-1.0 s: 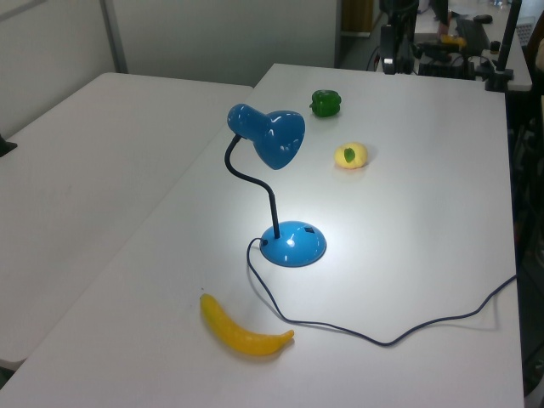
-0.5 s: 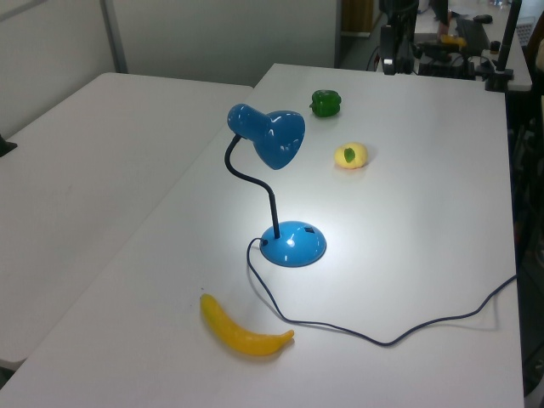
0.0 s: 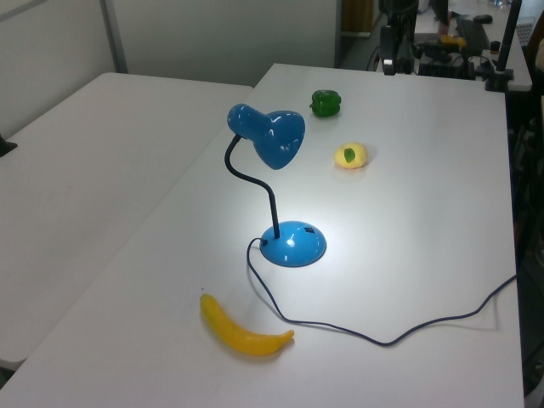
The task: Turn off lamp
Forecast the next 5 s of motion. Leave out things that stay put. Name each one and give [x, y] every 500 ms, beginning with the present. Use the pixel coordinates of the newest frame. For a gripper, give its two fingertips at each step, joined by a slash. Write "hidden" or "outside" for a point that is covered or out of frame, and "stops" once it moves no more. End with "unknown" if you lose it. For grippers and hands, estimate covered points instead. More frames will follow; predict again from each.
gripper: [403, 57]/[390, 74] [399, 67]/[394, 75] [396, 73]/[396, 73] [374, 124]/[374, 124] [356, 185]/[356, 185] [337, 203]/[337, 203] [318, 225]/[318, 225] [313, 228]/[313, 228] [313, 228]/[313, 228] [328, 231]/[328, 231] [358, 196]/[358, 197]

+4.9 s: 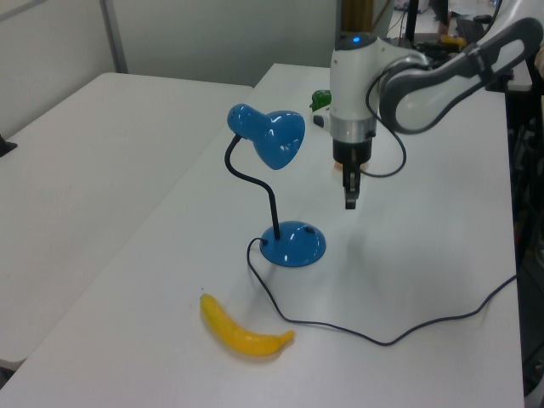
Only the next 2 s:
gripper: [348, 211]/[348, 211] [376, 151]/[376, 151] [387, 97]/[387, 97] [396, 80]/[395, 82] [402, 68]/[393, 83]

